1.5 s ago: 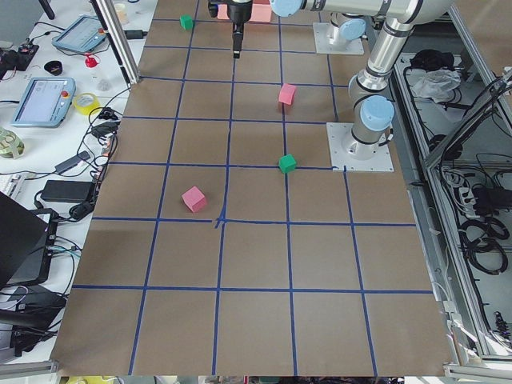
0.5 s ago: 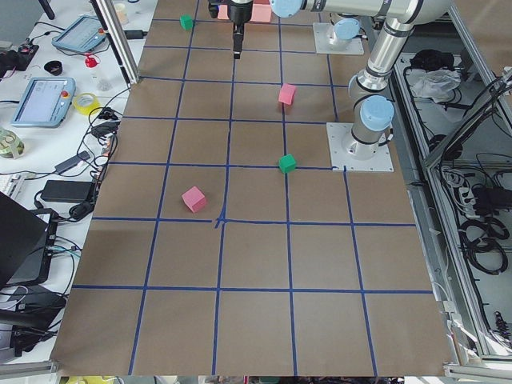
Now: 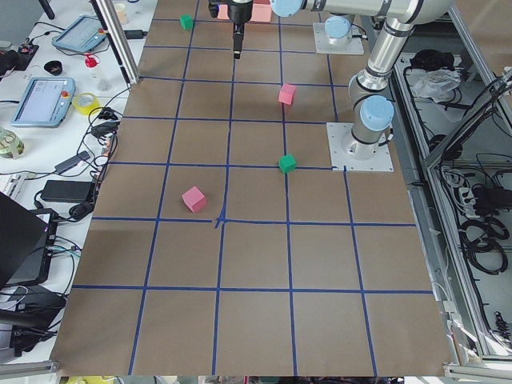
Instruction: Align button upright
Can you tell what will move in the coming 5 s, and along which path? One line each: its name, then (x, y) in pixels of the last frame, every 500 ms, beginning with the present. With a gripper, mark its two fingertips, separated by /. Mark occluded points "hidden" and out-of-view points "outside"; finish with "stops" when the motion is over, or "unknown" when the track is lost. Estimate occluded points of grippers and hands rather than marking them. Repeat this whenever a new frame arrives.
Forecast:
robot's right gripper: outside outside outside outside outside (231, 1)/outside (231, 5)/outside (233, 5)/outside (236, 8)/outside stops

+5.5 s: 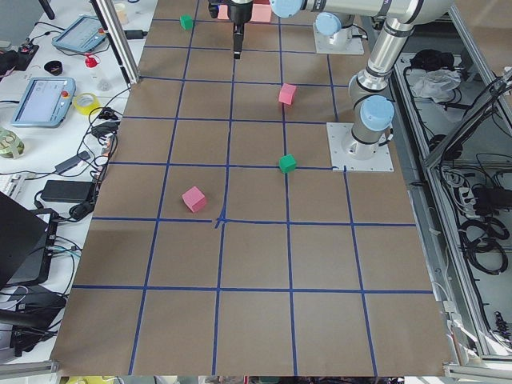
yellow-capped push button: hidden hidden hidden hidden (226, 40) (226, 69) (227, 76) (228, 80) stops
robot's right gripper: (238, 6)/(239, 2) outside outside (221, 18)/(222, 14) (222, 48)/(223, 43) (222, 72)/(223, 68) (224, 80)/(225, 76) (225, 82)/(226, 77) (226, 82)/(227, 78) (225, 81)/(227, 71) (222, 65)/(224, 55)

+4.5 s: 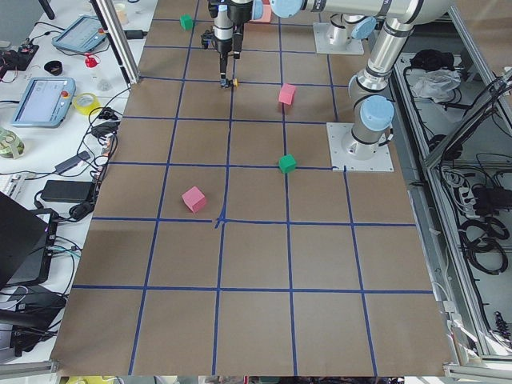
robot's left gripper: (237, 60)/(237, 43) (236, 59)/(237, 42) (238, 59)/(238, 43) (240, 61)/(240, 44) (237, 75)/(236, 59) (235, 83)/(234, 69) (237, 84)/(233, 71) (237, 88)/(235, 74) (236, 91)/(235, 77) (236, 93)/(235, 81) (234, 92)/(233, 85)
robot's right gripper: (225, 81)/(226, 71) (222, 64)/(224, 54) (230, 32)/(232, 21) (236, 20)/(237, 9) (238, 10)/outside (241, 7)/outside (244, 6)/outside outside outside outside outside

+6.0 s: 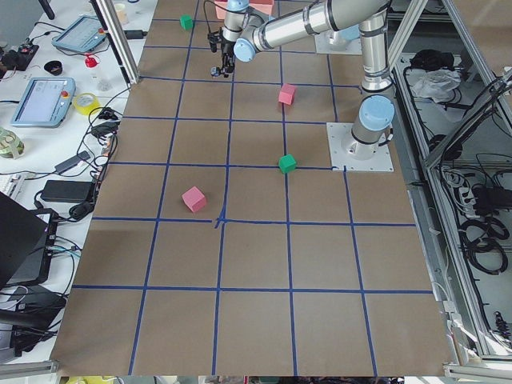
robot's left gripper: (226, 78)/(224, 72) (232, 71)/(226, 66) (231, 63)/(223, 61) (232, 66)/(225, 65) (234, 68)/(226, 67) (233, 69)/(226, 68) (235, 69)/(223, 68) (234, 71)/(216, 67) (227, 61)/(209, 52) (228, 51)/(215, 34) (231, 51)/(231, 34)

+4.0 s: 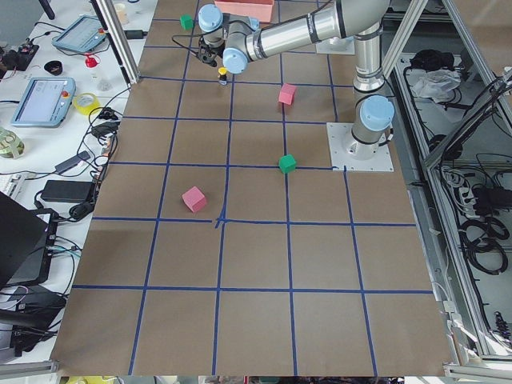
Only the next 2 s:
robot's left gripper: (227, 62)/(209, 53) (228, 51)/(214, 35) (231, 51)/(230, 34) (236, 53)/(239, 37) (237, 54)/(240, 38)

